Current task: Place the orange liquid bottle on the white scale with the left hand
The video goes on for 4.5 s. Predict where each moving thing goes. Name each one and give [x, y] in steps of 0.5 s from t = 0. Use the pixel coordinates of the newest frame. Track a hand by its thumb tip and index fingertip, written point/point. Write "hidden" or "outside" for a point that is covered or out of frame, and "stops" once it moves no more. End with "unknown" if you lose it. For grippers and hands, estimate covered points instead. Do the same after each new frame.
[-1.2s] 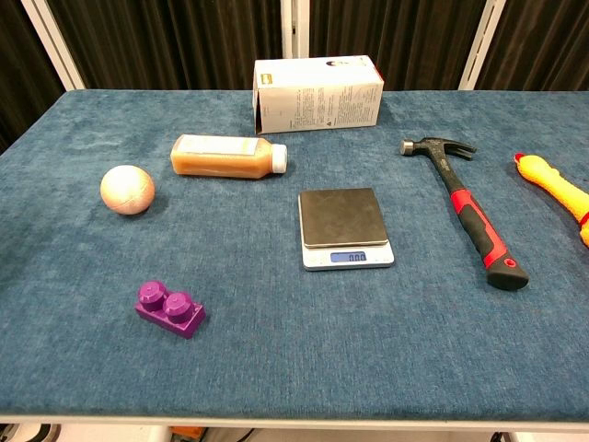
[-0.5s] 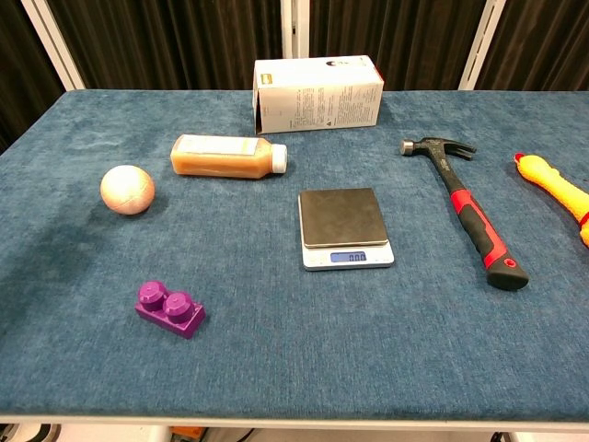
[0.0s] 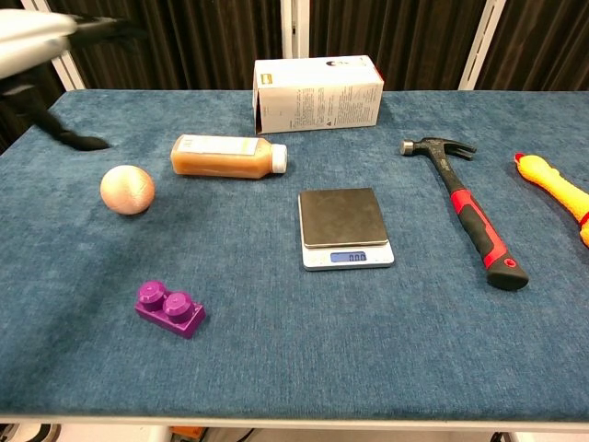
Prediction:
orange liquid bottle: [227, 157] [227, 157] [227, 157] [238, 151] [285, 147] [336, 172] [369, 209] [383, 211] stops
left robot hand: [107, 145]/[145, 33] [191, 160]/[214, 76] [212, 177]/[229, 115] [225, 176]/[238, 127] [268, 173]/[282, 121] [315, 199]/[333, 143] [344, 236]/[367, 175] [326, 216]/[365, 123] [286, 178]/[322, 75] outside

